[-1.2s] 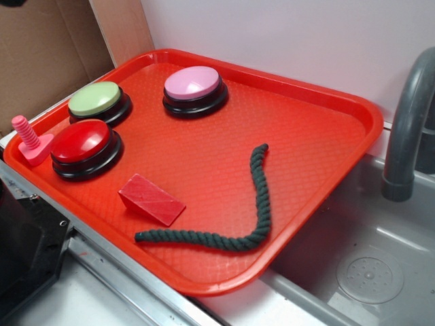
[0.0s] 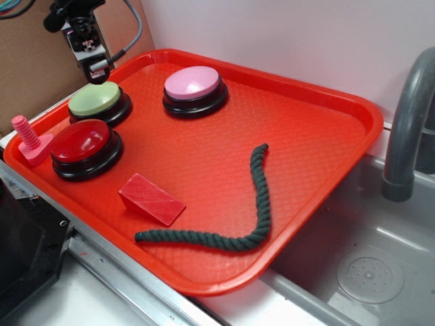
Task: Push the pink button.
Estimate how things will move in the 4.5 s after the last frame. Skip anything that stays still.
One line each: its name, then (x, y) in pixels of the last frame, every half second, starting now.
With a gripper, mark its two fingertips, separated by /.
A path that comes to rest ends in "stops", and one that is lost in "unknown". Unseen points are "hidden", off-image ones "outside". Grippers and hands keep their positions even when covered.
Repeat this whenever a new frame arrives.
robot's right gripper: (93, 53)/(108, 79) (94, 53)/(109, 79) (162, 50)/(182, 73) (178, 63)/(203, 81) (181, 76)/(209, 93) (183, 79)/(212, 97) (170, 65)/(192, 87) (165, 42)/(186, 65) (158, 35)/(181, 58) (154, 30)/(177, 53)

